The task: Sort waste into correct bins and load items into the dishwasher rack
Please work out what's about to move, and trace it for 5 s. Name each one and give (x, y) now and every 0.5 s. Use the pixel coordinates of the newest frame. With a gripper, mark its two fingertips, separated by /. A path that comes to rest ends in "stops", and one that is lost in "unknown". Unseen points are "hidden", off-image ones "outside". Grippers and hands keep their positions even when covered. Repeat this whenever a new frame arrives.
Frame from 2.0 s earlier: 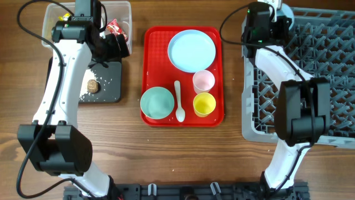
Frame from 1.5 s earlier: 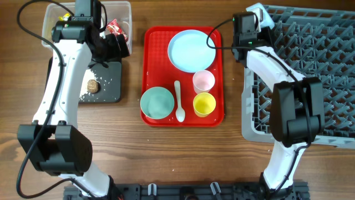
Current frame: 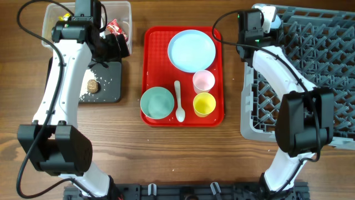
light blue bowl: (269, 24) (268, 29) (266, 32) (266, 34) (266, 34) (266, 34) hidden hidden (266, 34) stops
mint green bowl: (157, 103) (157, 103) (157, 103) (156, 103) (156, 104) (188, 77) (259, 56) (288, 53) (285, 52) (282, 62) (274, 67)
robot's right gripper: (272, 34)/(272, 34) (268, 34)/(276, 35) (257, 25)/(283, 24) (177, 72)/(193, 69) (165, 108)/(176, 109) (180, 81)/(180, 81) (302, 51)/(302, 51) (297, 58)/(297, 58) (289, 45)/(289, 45) (287, 55)/(287, 55) (290, 57)/(290, 57)

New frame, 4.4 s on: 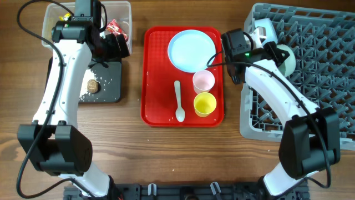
mint green bowl: (283, 61) (276, 66) (268, 72) hidden hidden hidden hidden hidden hidden (266, 74) (266, 74)
light blue plate: (191, 51) (191, 51) (191, 51) (191, 51) (191, 51) (191, 51) (191, 51) (189, 50) (187, 50) (217, 30) (255, 14)
robot's right gripper: (287, 54)/(288, 54) (291, 55)/(292, 55) (256, 68)/(272, 55) (232, 42)/(261, 35) (196, 45)/(213, 43) (198, 49)/(216, 50) (209, 54)/(216, 55) (210, 59)/(215, 60) (210, 53)/(210, 53) (230, 26)/(230, 26) (340, 11)/(341, 11)

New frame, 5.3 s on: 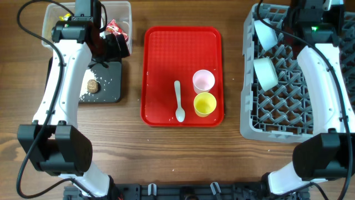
pink cup: (204, 82) (204, 82) (204, 82) (204, 82) (204, 82) (204, 82) (204, 82) (202, 68) (201, 55) (200, 50) (198, 48)
robot's left gripper: (98, 61)/(125, 53) (98, 61)/(125, 53) (98, 61)/(125, 53) (98, 61)/(125, 53) (98, 60)/(125, 51) (144, 44)/(167, 37) (195, 79)/(200, 79) (186, 54)/(186, 54) (191, 53)/(191, 53) (192, 50)/(192, 50) (189, 47)/(189, 47)
robot's right gripper: (343, 13)/(343, 13) (329, 10)/(329, 10) (304, 17)/(333, 11) (252, 27)/(288, 21) (206, 74)/(223, 74) (270, 47)/(298, 53) (272, 50)/(300, 57) (240, 48)/(258, 52) (220, 51)/(217, 48) (228, 26)/(225, 47) (234, 40)/(247, 42)

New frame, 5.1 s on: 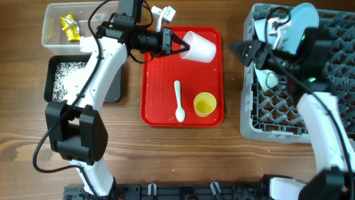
pink cup: (198, 47) (200, 47) (202, 48) (204, 48) (206, 48) (216, 45) (238, 39) (308, 29) (350, 34) (337, 58) (308, 83)
robot's left gripper: (189, 48)/(189, 47) (189, 46)/(189, 46) (195, 50)/(196, 50) (197, 49)/(197, 49) (201, 51)/(201, 51) (194, 54)/(204, 52) (160, 45)/(170, 41) (139, 48)/(152, 44) (137, 48)/(151, 44) stops
robot's right gripper: (230, 46)/(240, 47) (215, 58)/(214, 57) (207, 55)/(207, 54) (207, 54)/(206, 52) (207, 54)/(206, 52) (207, 51)/(207, 50) (235, 42)/(235, 41) (312, 33)/(316, 32) outside (332, 54)/(344, 67) (305, 74)/(323, 85)

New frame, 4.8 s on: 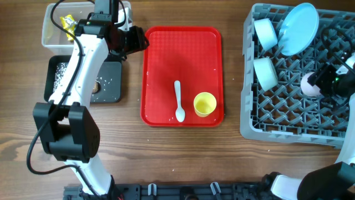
pink cup: (312, 84) (302, 79) (297, 74) (292, 76) (291, 77) (292, 76) (292, 76) (292, 75) hidden hidden (292, 74)
yellow cup: (205, 104) (205, 104) (205, 104) (205, 104) (205, 104) (205, 104) (203, 102) (197, 73) (196, 50) (197, 46) (195, 46)
robot's left gripper: (135, 48)/(149, 44) (135, 48)/(149, 44) (136, 48)/(148, 44) (135, 49)/(149, 45) (153, 72)/(167, 72) (189, 97)/(205, 103) (196, 103)/(196, 103) (184, 62)/(184, 62) (191, 53)/(191, 53) (192, 48)/(192, 48) (192, 48)/(192, 48)
robot's right gripper: (310, 78)/(326, 91) (297, 72)/(316, 81) (295, 65)/(313, 74) (283, 70)/(308, 83) (285, 53)/(313, 66) (282, 55)/(309, 67) (282, 55)/(309, 67) (259, 43)/(278, 48) (208, 48)/(209, 46) (195, 51)/(197, 48) (190, 51)/(193, 49)

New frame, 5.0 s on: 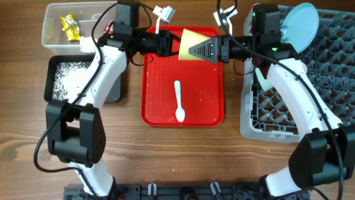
yellow cup: (195, 46) (206, 38) (240, 26) (300, 45) (313, 95) (303, 102) (296, 104) stops
robot's left gripper: (192, 48)/(192, 48) (189, 48)/(194, 46) (181, 44)/(186, 42) (154, 53)/(172, 45) (151, 54)/(170, 46) (150, 54)/(169, 46) (149, 54)/(168, 46) (140, 57)/(160, 49) (95, 52)/(121, 44) (90, 56)/(117, 48) (90, 57)/(117, 49)
robot's right gripper: (190, 51)/(193, 49) (190, 49)/(193, 45) (226, 31)/(230, 30) (306, 38)/(319, 48) (309, 96)/(327, 111) (295, 93)/(312, 106) (290, 92)/(313, 110) (251, 53)/(281, 60) (169, 103)/(189, 99) (176, 106)/(177, 106) (215, 67)/(216, 67)

